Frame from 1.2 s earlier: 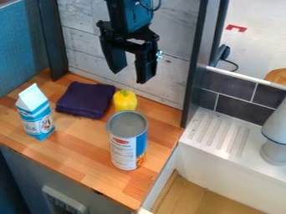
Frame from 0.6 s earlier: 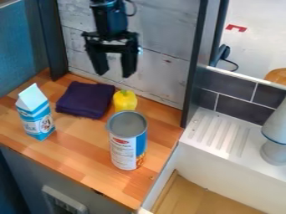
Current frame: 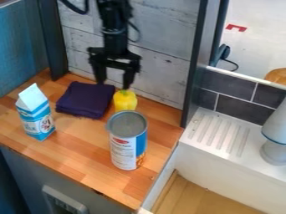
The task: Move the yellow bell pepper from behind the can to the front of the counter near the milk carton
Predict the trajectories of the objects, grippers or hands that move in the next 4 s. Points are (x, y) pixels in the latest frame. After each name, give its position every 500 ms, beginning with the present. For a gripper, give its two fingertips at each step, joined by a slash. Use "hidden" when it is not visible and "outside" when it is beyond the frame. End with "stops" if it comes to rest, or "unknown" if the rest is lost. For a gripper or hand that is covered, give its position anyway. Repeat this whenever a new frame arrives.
yellow bell pepper: (125, 103) (124, 103) (121, 105) (118, 106) (101, 88) (69, 99) (55, 126) (57, 133) (59, 139)
black robot gripper: (101, 84)/(126, 89) (114, 94)/(137, 99) (113, 94)/(128, 98) (113, 95)/(120, 96) (95, 75)/(100, 75) (58, 85)/(65, 85) (42, 114)/(48, 113) (45, 122)/(51, 121) (48, 131)/(54, 129)

